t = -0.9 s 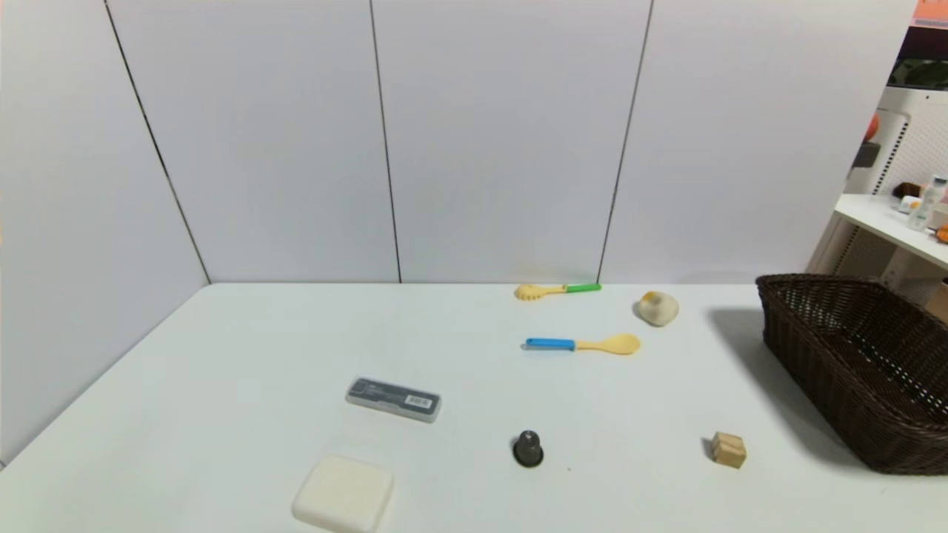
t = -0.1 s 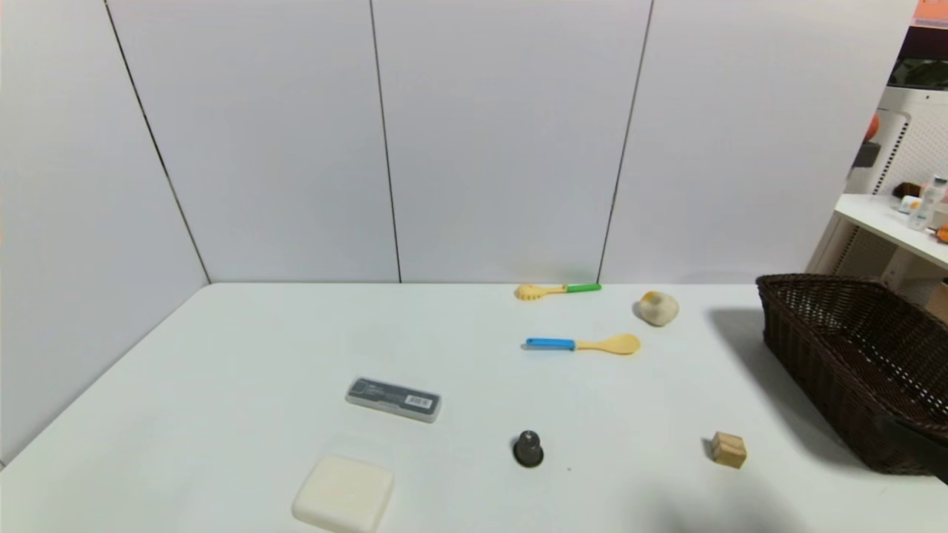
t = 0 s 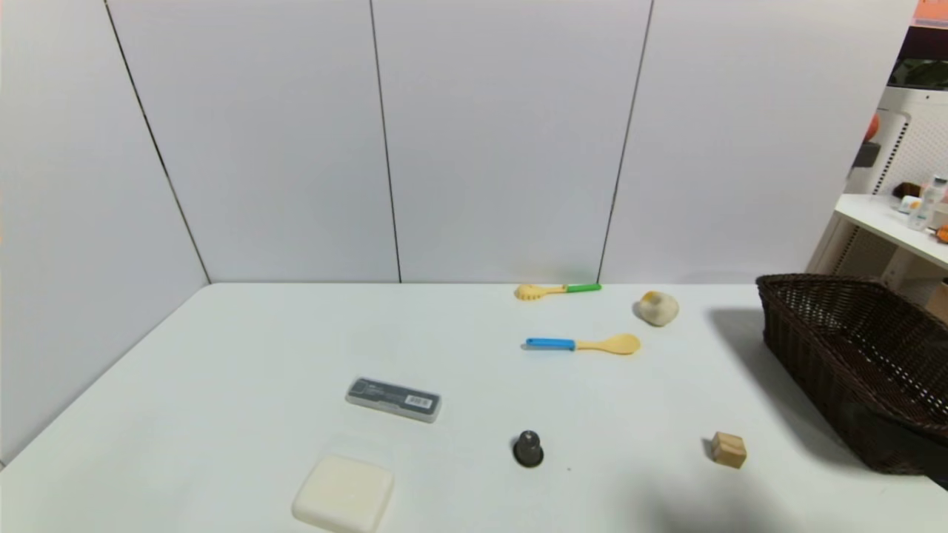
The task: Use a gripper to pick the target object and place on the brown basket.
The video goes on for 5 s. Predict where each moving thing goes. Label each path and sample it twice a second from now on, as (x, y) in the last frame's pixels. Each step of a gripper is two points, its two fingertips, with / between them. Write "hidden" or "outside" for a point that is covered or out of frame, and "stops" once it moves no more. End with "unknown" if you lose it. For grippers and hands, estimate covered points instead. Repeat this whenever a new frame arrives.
small wooden cube: (729, 450) (729, 450) (729, 450) (729, 450) (729, 450) (729, 450) (729, 450) (729, 450) (729, 450) (742, 421) (763, 373)
robot's right gripper: (856, 406)/(931, 351) (781, 457)/(818, 374) (806, 490)/(817, 402) (785, 464)/(793, 383) (764, 461)/(771, 383) (734, 451)/(758, 381) (682, 454)/(755, 418) (678, 427)/(771, 432) (678, 433)/(770, 446) (699, 435)/(748, 445) (722, 439)/(739, 443)

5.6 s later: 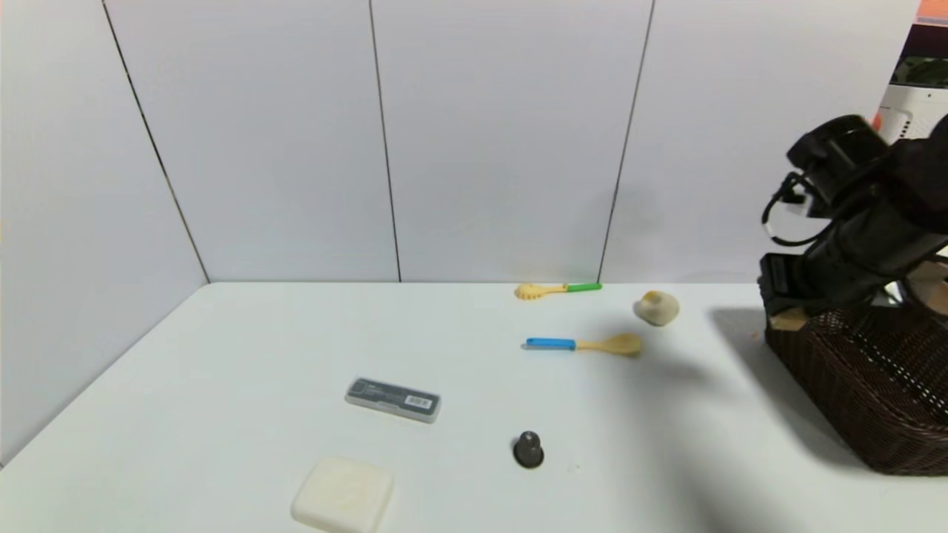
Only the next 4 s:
small wooden cube: (788, 315) (871, 325) (839, 361) (834, 352) stops
robot's right gripper: (781, 310)/(798, 311) (899, 298)/(918, 300) (885, 309)/outside (910, 314)/outside (944, 460)/outside outside outside outside outside

